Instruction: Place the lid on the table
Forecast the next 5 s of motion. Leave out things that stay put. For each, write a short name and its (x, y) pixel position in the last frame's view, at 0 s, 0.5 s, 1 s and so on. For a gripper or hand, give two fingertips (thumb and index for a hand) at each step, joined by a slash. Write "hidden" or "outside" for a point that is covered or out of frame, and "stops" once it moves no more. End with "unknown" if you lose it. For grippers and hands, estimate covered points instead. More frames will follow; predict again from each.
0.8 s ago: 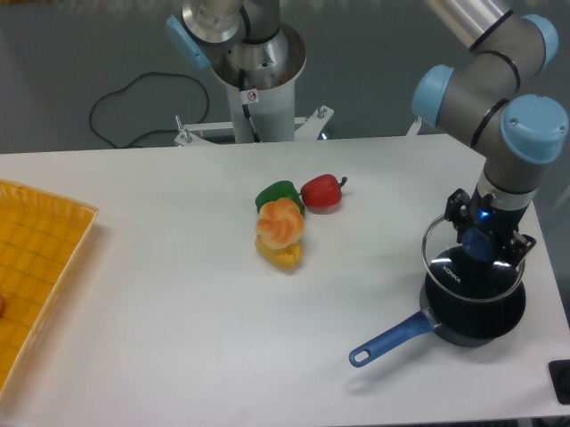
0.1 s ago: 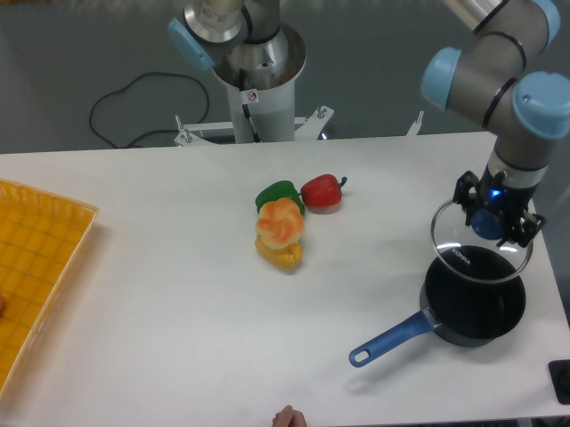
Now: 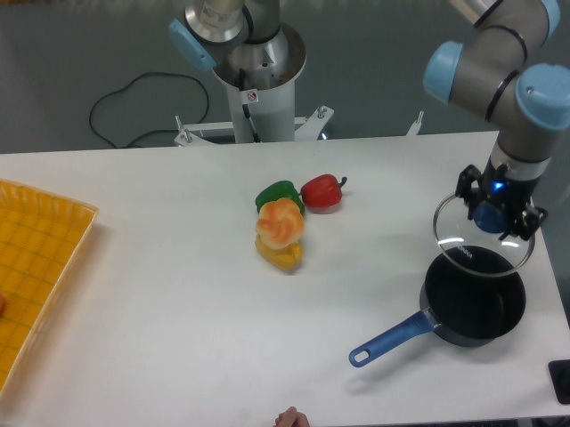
glass lid with blue knob: (484, 233) (489, 206) (479, 195) (473, 199) (467, 204) (463, 211) (461, 219) (460, 222) stops
dark saucepan with blue handle: (464, 302) (464, 302) (464, 302) (399, 327) (334, 352) (247, 362) (193, 352) (179, 360) (131, 358) (191, 316) (187, 288)
human hand: (278, 421)/(291, 408) (281, 420)/(296, 407) (326, 421)/(338, 377) outside outside outside outside outside outside outside outside
gripper: (502, 241)/(471, 220) (509, 210)/(479, 190) (495, 200)/(469, 180) (485, 200)/(460, 181) (480, 206)/(455, 187) (477, 215)/(454, 196) (476, 224)/(452, 205) (473, 227)/(450, 207) (472, 229)/(449, 209) (475, 231)/(447, 206) (480, 230)/(447, 201)

